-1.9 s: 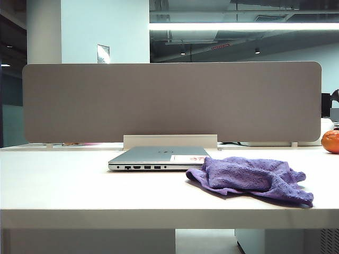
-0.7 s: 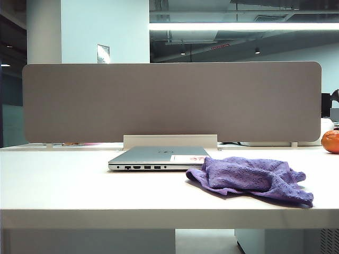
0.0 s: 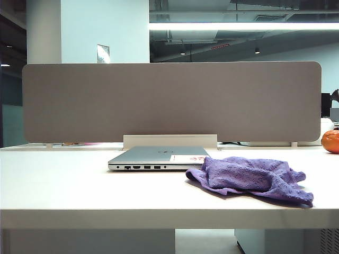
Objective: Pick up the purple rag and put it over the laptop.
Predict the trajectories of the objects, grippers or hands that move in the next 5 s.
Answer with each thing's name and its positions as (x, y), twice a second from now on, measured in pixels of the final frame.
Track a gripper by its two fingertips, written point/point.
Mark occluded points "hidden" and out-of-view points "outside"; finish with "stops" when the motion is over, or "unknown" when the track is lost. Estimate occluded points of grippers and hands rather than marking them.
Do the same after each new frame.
purple rag: (249, 179) (249, 179) (249, 179) (249, 179) (249, 179) (249, 179) (249, 179) (249, 179) (249, 179) (255, 180) (257, 173)
robot's left gripper: outside outside outside (20, 40)/(20, 39) (101, 78)/(102, 78) (171, 109)/(171, 109) (212, 128)/(212, 128) (207, 157)/(219, 153) (203, 164)/(235, 154) (211, 179)/(243, 172) (228, 179)/(230, 179)

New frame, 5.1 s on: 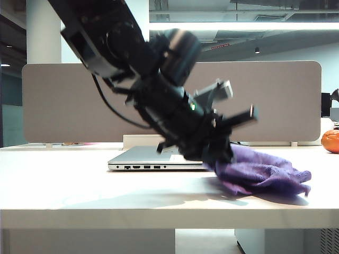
purple rag: (257, 171) (236, 119) (169, 114) (164, 139) (167, 145) stops
robot's left gripper: (231, 166)/(232, 165) (226, 103)/(227, 103) (160, 101)/(160, 100) (159, 132)/(159, 132) (150, 141)/(164, 140) (140, 145)/(169, 142) (138, 120)/(167, 117) (140, 99)/(140, 99) (121, 73)/(121, 73) (91, 66)/(91, 66) (49, 76)/(49, 76)

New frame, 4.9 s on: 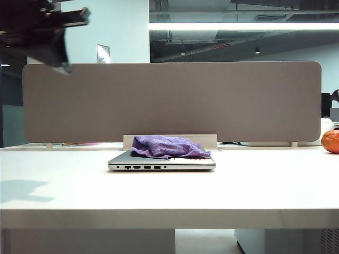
robot's left gripper: (65, 70)/(65, 70) (17, 79)/(17, 79) (4, 57)/(4, 57) outside outside outside/(0, 62) outside outside outside outside outside

